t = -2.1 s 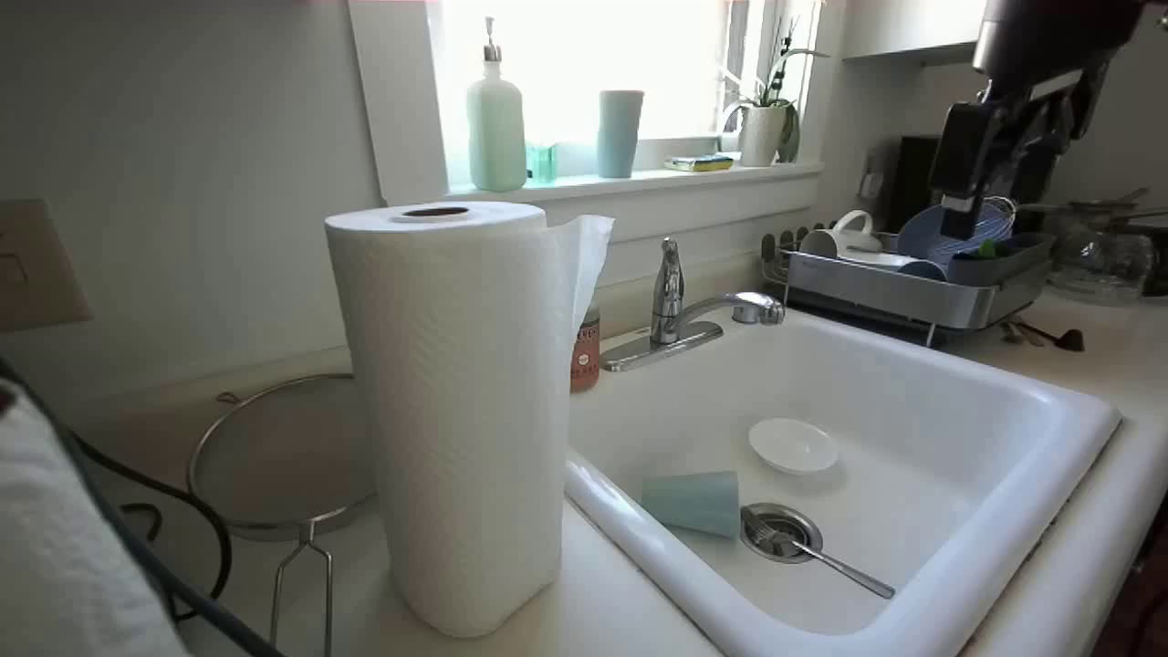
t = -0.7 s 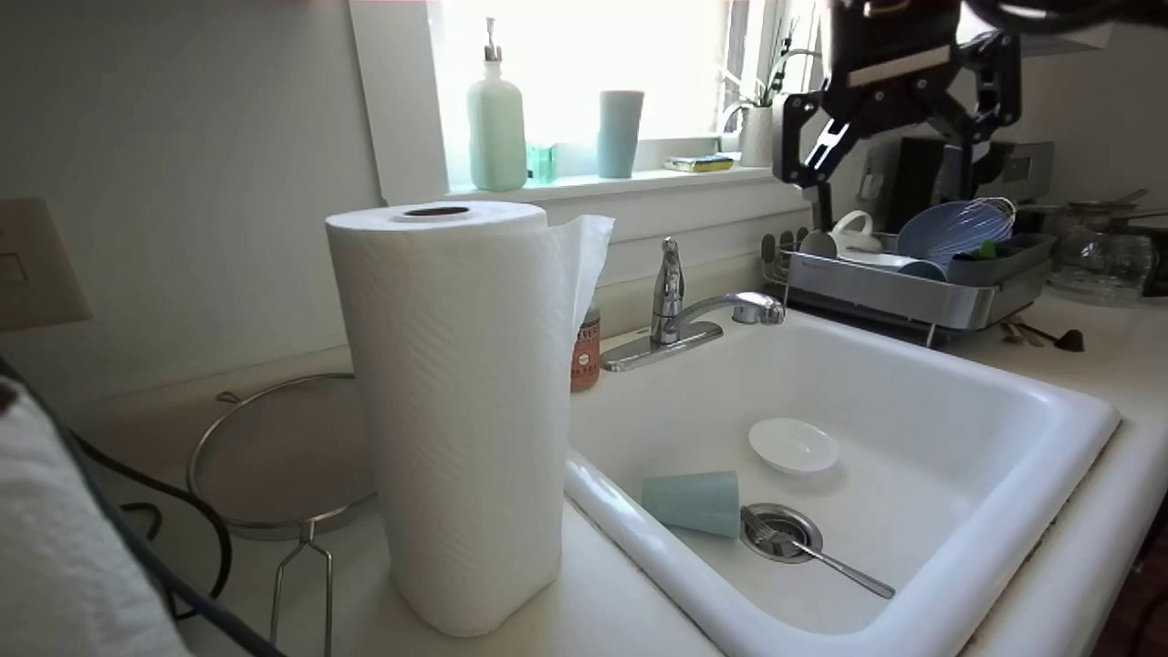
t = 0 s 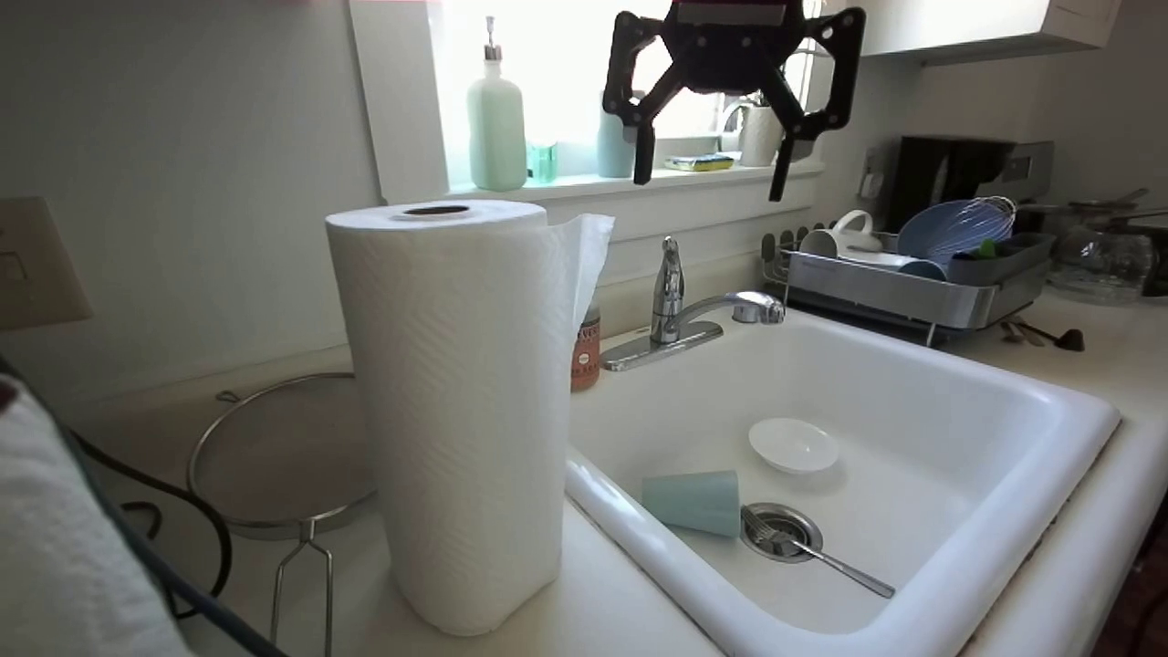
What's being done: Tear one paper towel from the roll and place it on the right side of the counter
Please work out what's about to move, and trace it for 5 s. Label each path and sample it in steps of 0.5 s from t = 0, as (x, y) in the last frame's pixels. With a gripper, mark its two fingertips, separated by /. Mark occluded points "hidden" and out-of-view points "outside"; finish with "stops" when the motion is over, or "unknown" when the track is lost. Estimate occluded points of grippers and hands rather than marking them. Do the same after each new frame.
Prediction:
white paper towel roll: (458, 416) (458, 416) (458, 416) (458, 416) (458, 416) (458, 416) (479, 424) (523, 434) (542, 437) (558, 440) (563, 440)
white paper towel sheet: (555, 387) (555, 387) (555, 387) (557, 387) (563, 387) (572, 390) (596, 408) (639, 405) (660, 414) (677, 422) (683, 426)
metal paper towel holder: hidden hidden hidden hidden hidden hidden hidden (496, 515) (510, 522) (522, 527) (524, 527)
gripper: (769, 195)/(648, 179) (756, 197)/(637, 178) (707, 224)/(596, 197) (678, 240)/(571, 210) (643, 260)/(584, 242) (594, 264)/(593, 264) (625, 330)/(624, 330) (658, 377)/(657, 377) (683, 407)/(682, 407) (702, 433)/(701, 433) (709, 440)/(708, 440)

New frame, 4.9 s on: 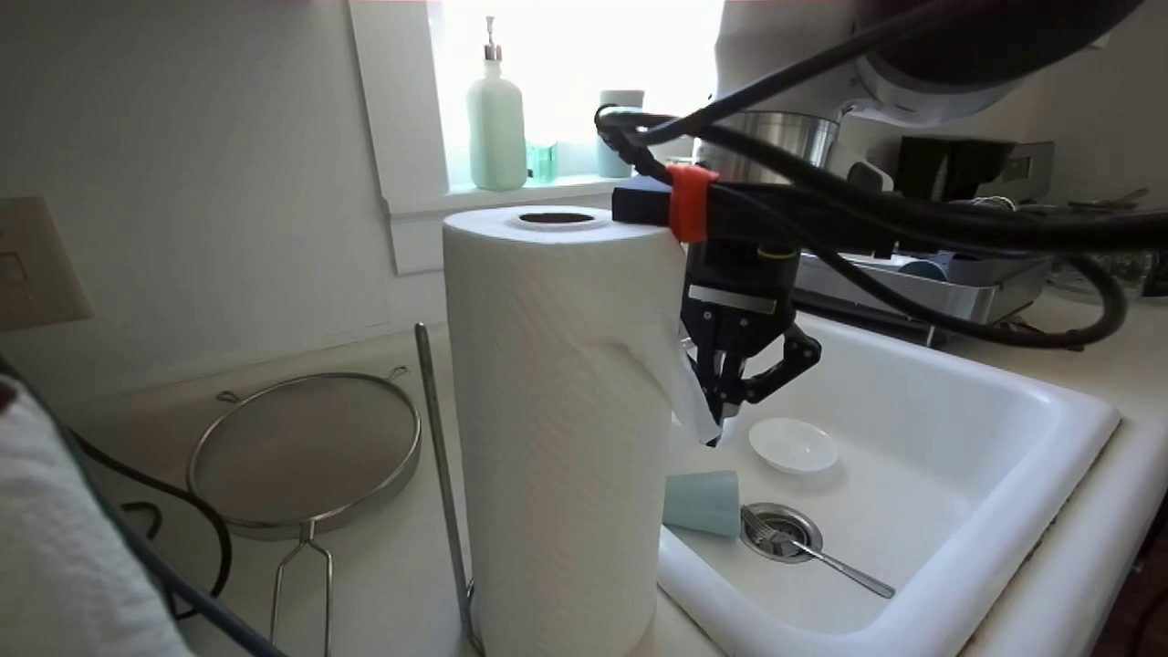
white paper towel roll: (562, 440) (567, 440) (574, 440) (581, 440) (588, 440) (593, 440) (596, 438) (575, 438) (530, 441) stops
white paper towel sheet: (683, 425) (689, 429) (693, 435) (695, 449) (696, 462) (699, 469) hidden hidden (672, 489) (680, 493) (688, 486)
metal paper towel holder: (524, 527) (525, 527) (529, 527) (532, 528) (535, 529) (537, 529) (540, 526) (529, 526) (500, 535) stops
gripper: (707, 439)/(707, 439) (714, 445)/(713, 445) (711, 450)/(710, 450) (694, 453)/(692, 453) (692, 466)/(691, 466) (694, 474)/(693, 473) (659, 420)/(658, 420) (654, 401)/(653, 401) (678, 473)/(677, 473) (696, 484)/(695, 484) (718, 474)/(717, 474)

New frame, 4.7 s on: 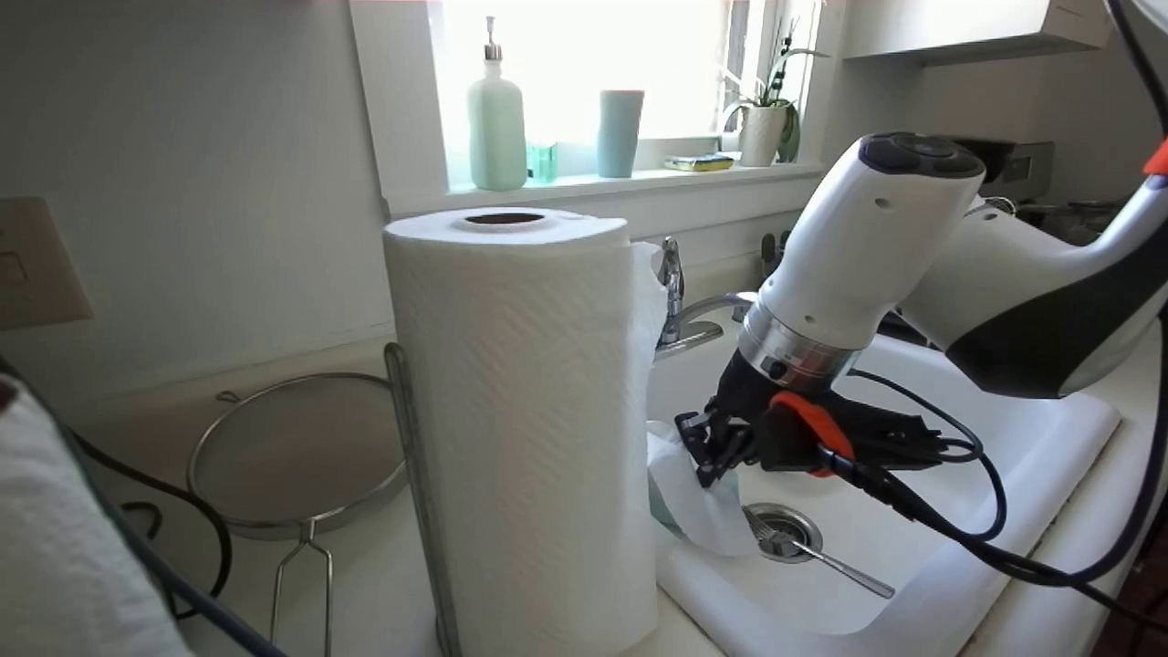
white paper towel sheet: (683, 495) (690, 482) (698, 469) (708, 457) (724, 451) (737, 456) (752, 461) (794, 429) (828, 342) (902, 256) (996, 169)
gripper: (702, 481)/(702, 482) (727, 470)/(727, 470) (744, 445)/(743, 445) (739, 411)/(739, 411) (751, 385)/(750, 385) (770, 399)/(770, 399) (798, 416)/(797, 416) (845, 352)/(844, 353) (853, 277)/(853, 277) (926, 179)/(925, 179) (1064, 70)/(1063, 70)

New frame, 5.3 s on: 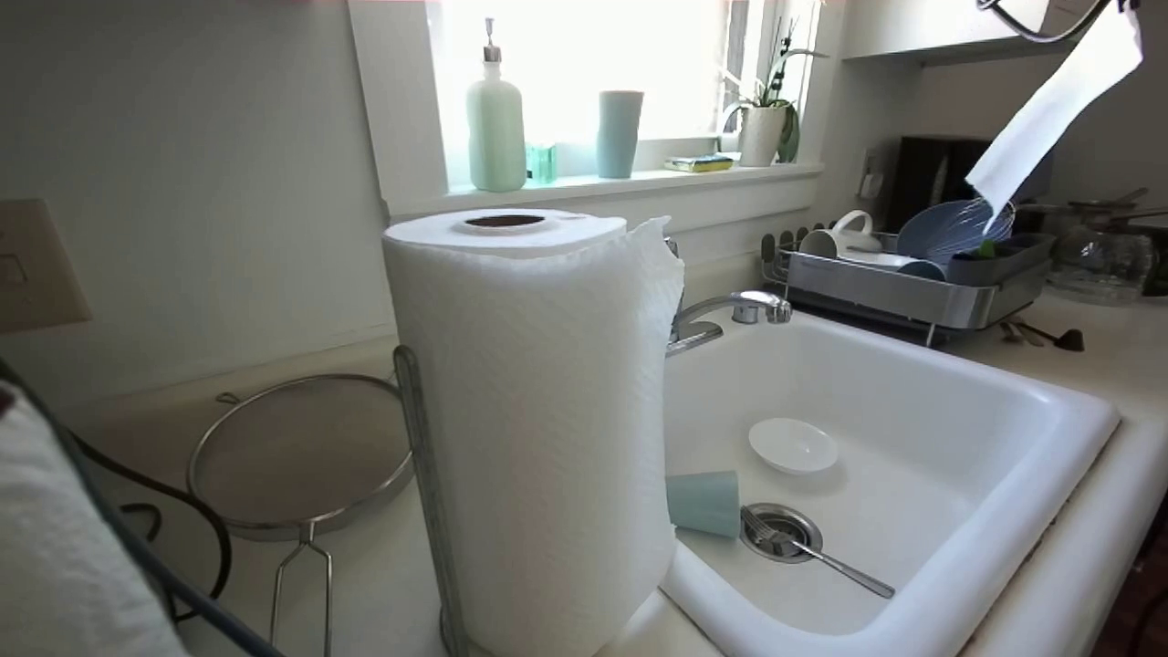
white paper towel sheet: (1060, 106) (1128, 95) hidden (1136, 258) (1126, 385) (1061, 378) (1047, 379) (1059, 375) (1060, 362) stops
gripper: (1132, 4)/(1131, 4) outside outside (1116, 206)/(1115, 206) (1089, 332)/(1089, 332) (1020, 332)/(1019, 333) (992, 349)/(991, 349) (1006, 349)/(1006, 349) (1008, 333)/(1008, 334) (1017, 331)/(1016, 331) (1007, 334)/(991, 353)

